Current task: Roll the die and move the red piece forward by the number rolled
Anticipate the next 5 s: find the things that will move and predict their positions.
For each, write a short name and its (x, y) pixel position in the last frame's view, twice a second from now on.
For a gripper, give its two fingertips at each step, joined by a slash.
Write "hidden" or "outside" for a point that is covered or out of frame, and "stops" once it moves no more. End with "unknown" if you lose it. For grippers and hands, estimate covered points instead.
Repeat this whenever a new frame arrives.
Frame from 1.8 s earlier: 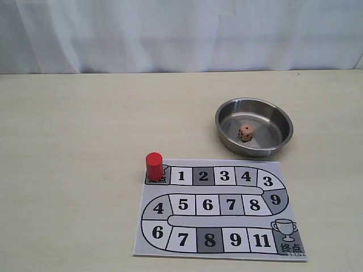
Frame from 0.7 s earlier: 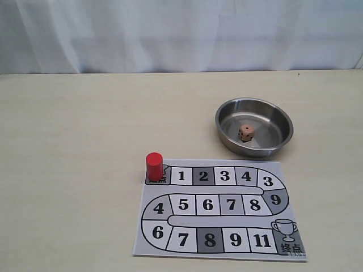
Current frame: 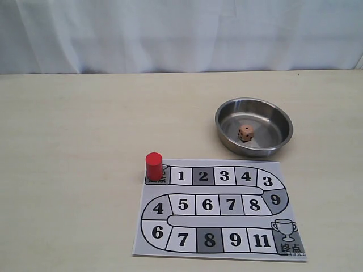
wooden die: (246, 133) (246, 133) (246, 133) (246, 133) (246, 133) (246, 133) (246, 133) (246, 133) (256, 117) (262, 108) hidden
robot's right gripper: outside outside (314, 71)/(342, 65) (266, 84)/(293, 77) (245, 105)/(272, 100) (237, 121)/(262, 118) (234, 129)/(258, 127) (234, 135)/(257, 132) (237, 128)/(250, 127) (279, 125)/(296, 121) (357, 155)/outside

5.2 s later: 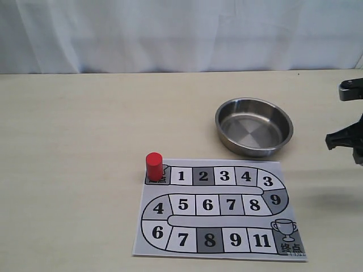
wooden die: hidden (216, 190) (194, 211) (188, 216) stops
robot's right gripper: (357, 158)/outside (275, 161)/(310, 160) (291, 158)/(321, 156) (311, 160)/(313, 160) (266, 167)/(268, 166) (208, 190)/(209, 188) (211, 216)/(212, 214) (203, 225)/(205, 223) (204, 228)/(206, 226) (209, 205)/(212, 201) (154, 169)/(180, 152)

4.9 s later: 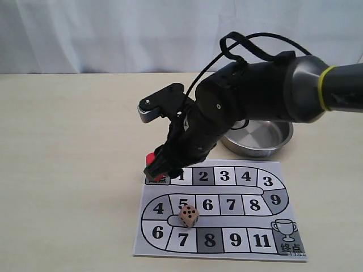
red cylindrical game piece: (154, 167) (154, 167) (154, 167) (155, 167) (159, 163) (171, 163) (187, 162) (203, 157) (203, 165) (214, 162) (221, 161)
robot's right gripper: (163, 173)/(187, 155) (136, 162)/(162, 148) (139, 166)/(162, 151) (143, 170)/(162, 157) (146, 170)/(161, 160) (169, 162)/(185, 152) (168, 168)/(184, 160) (190, 157)/(205, 147) (191, 170)/(206, 161) (207, 161)/(223, 154) (217, 164)/(233, 157)

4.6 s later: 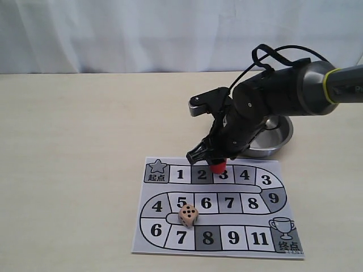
red cylindrical game piece: (217, 160) (221, 161) (225, 161) (238, 160) (244, 160) (244, 160) (261, 160) (267, 164) (268, 167) (268, 170) (268, 171)
robot's right gripper: (208, 162)/(224, 154) (216, 165)/(233, 158) (217, 166)/(233, 159) (224, 158)/(241, 151) (235, 167)/(252, 161) (235, 165)/(253, 159) (259, 164)/(278, 159) (258, 172)/(276, 168) (254, 175)/(280, 169) (269, 152)/(287, 149) (324, 146)/(326, 146)

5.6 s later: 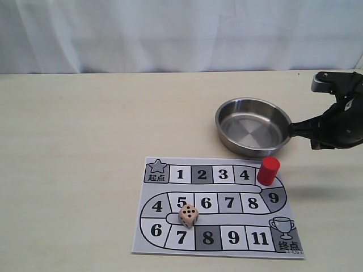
robot's right gripper: (315, 144)/(318, 144) (311, 147)/(314, 147) (319, 134)/(321, 134) outside outside outside outside outside outside stops

